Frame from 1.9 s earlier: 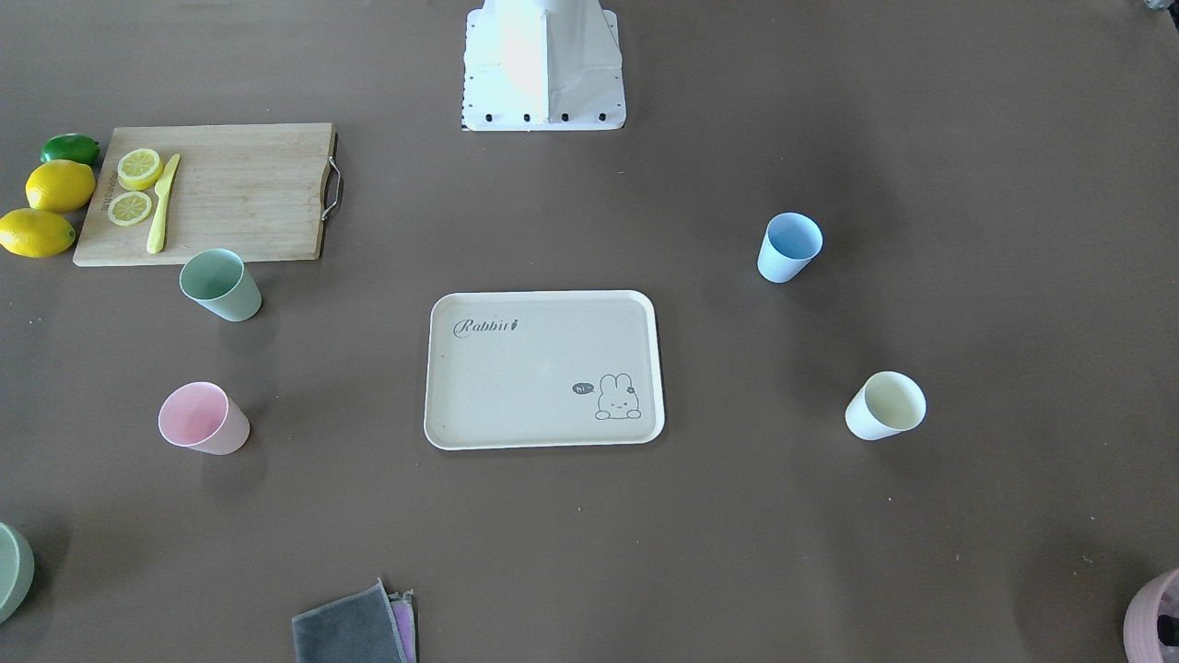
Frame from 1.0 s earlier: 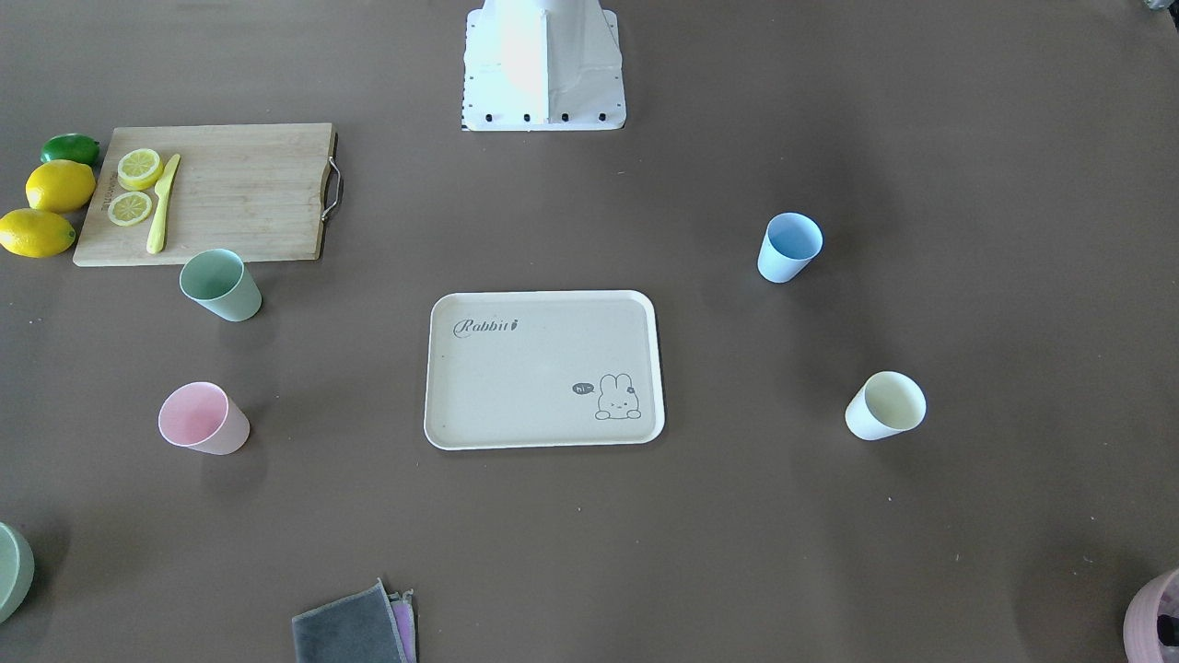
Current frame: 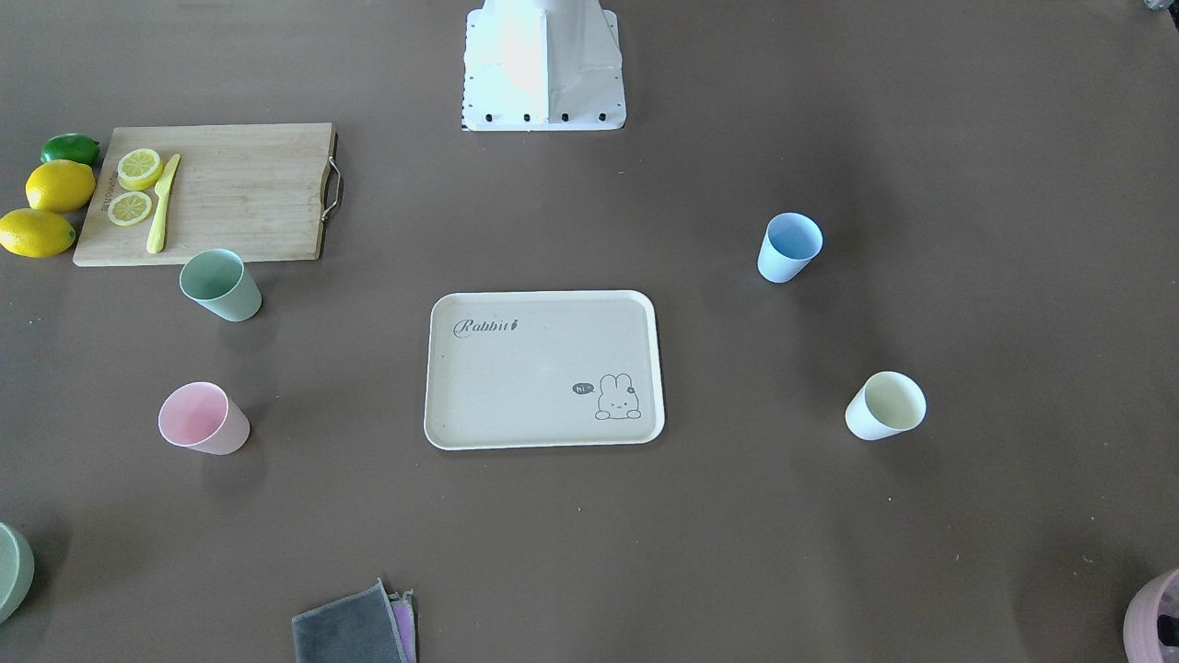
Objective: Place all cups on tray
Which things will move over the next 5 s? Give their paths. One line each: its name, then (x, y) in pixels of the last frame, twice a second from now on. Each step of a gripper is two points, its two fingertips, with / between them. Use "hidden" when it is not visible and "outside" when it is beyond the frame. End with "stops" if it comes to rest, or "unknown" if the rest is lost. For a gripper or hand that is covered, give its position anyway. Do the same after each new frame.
green cup: (221, 284) (221, 284) (221, 284) (221, 284) (221, 284) (237, 284) (294, 284) (352, 284) (398, 297) (441, 315) (472, 328)
robot's left gripper: outside outside outside outside outside outside outside outside (1114, 302)/(1052, 299) (981, 286)/(925, 279) (937, 274)/(883, 265)
robot's right gripper: outside outside (69, 287)/outside (171, 270)/(102, 280) (202, 274)/(135, 281) (221, 275)/(166, 281) (221, 283)/(218, 283) (314, 289)/(312, 289) (398, 294)/(396, 294) (433, 320)/(430, 320) (451, 328)/(448, 328)

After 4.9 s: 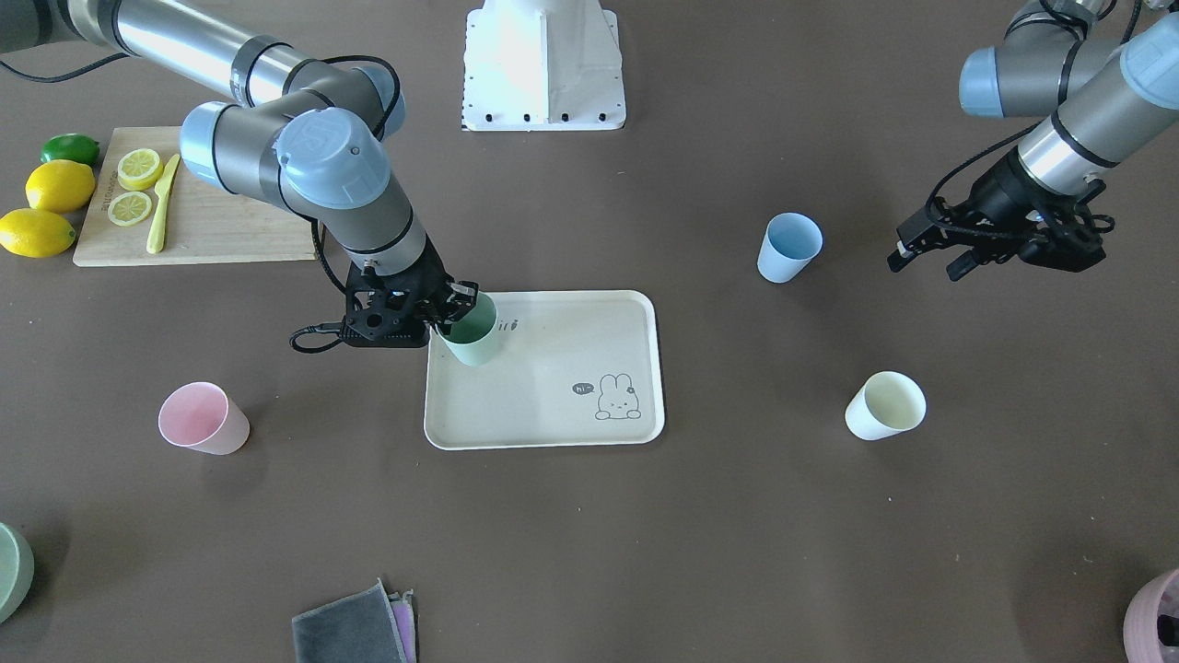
blue cup: (788, 247) (788, 247) (788, 247) (788, 247) (749, 254) (708, 261) (678, 267) (662, 271) (649, 284) (635, 297) (621, 309)
pink cup: (203, 418) (203, 418) (203, 418) (203, 418) (203, 418) (203, 418) (203, 418) (203, 418) (217, 415) (231, 412) (245, 409)
robot's left gripper: (945, 276)/(890, 267) (916, 263)/(862, 253) (872, 246)/(818, 237) (838, 249)/(789, 241) (798, 248)/(792, 247) (740, 264)/(738, 264) (701, 270)/(699, 269) (684, 272)/(682, 272) (650, 272)/(648, 272) (639, 291)/(637, 291) (643, 308)/(641, 308)
robot's right gripper: (446, 328)/(444, 328) (468, 324)/(447, 324) (457, 327)/(389, 326) (337, 352)/(261, 347) (181, 373)/(97, 374) (119, 398)/(35, 398) (160, 417)/(82, 417) (219, 403)/(146, 403) (220, 404)/(160, 404) (200, 411)/(182, 411) (221, 410)/(218, 411)

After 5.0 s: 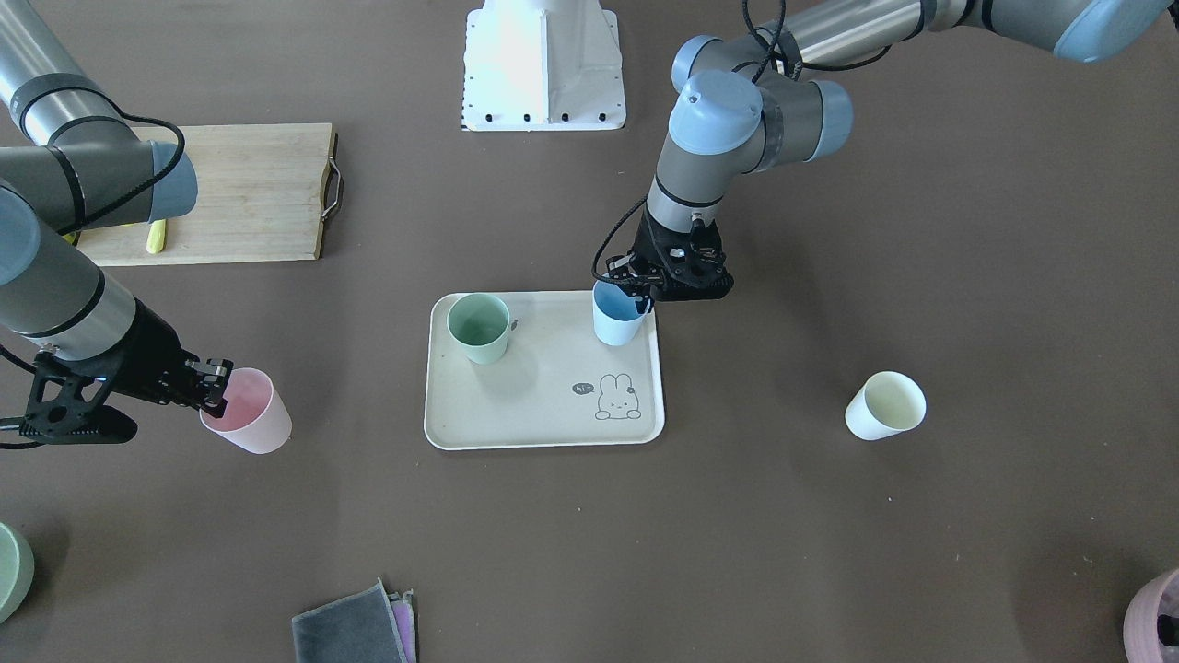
pink cup: (245, 409) (328, 400) (411, 391) (443, 389) (461, 389) (479, 389) stops
cream cup: (886, 405) (886, 405) (886, 405) (886, 405) (886, 405) (886, 405) (886, 405) (865, 404) (801, 401) (735, 397) (648, 387)
robot's left gripper: (643, 308)/(641, 308) (657, 308)/(622, 309) (748, 336)/(679, 334) (925, 388)/(849, 380) (968, 421)/(893, 414) (950, 432)/(882, 424) (955, 408)/(890, 400) (917, 409)/(885, 405) (882, 419)/(880, 419) (747, 398)/(745, 398) (638, 375)/(636, 375)
robot's right gripper: (221, 410)/(218, 411) (278, 407)/(275, 407) (386, 388)/(383, 388) (446, 387)/(443, 387) (482, 386)/(449, 386) (457, 403)/(380, 398) (419, 420)/(340, 413) (387, 426)/(306, 418) (333, 413)/(250, 407) (239, 403)/(155, 399) (192, 399)/(110, 394)

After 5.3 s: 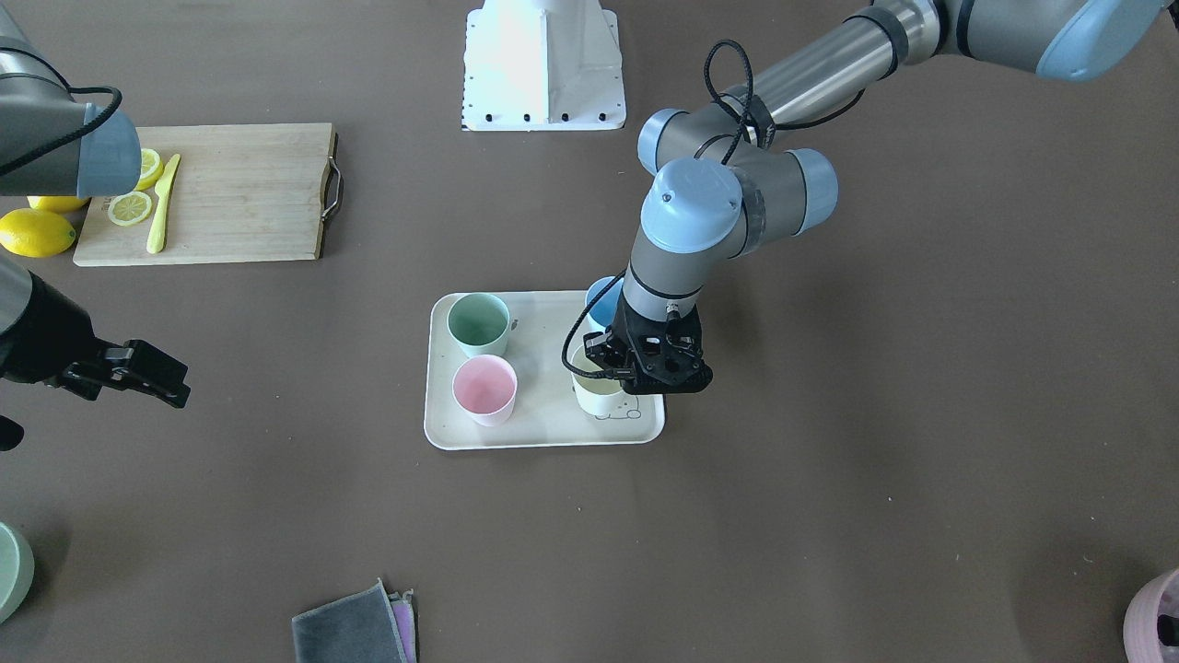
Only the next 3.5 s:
robot's left gripper: (627, 380)/(624, 380) (656, 388)/(616, 389) (893, 425)/(812, 415) (1177, 419)/(1085, 404) outside outside outside outside
robot's right gripper: (184, 399)/(102, 392) (162, 396)/(80, 389) (46, 351)/outside outside outside outside outside outside

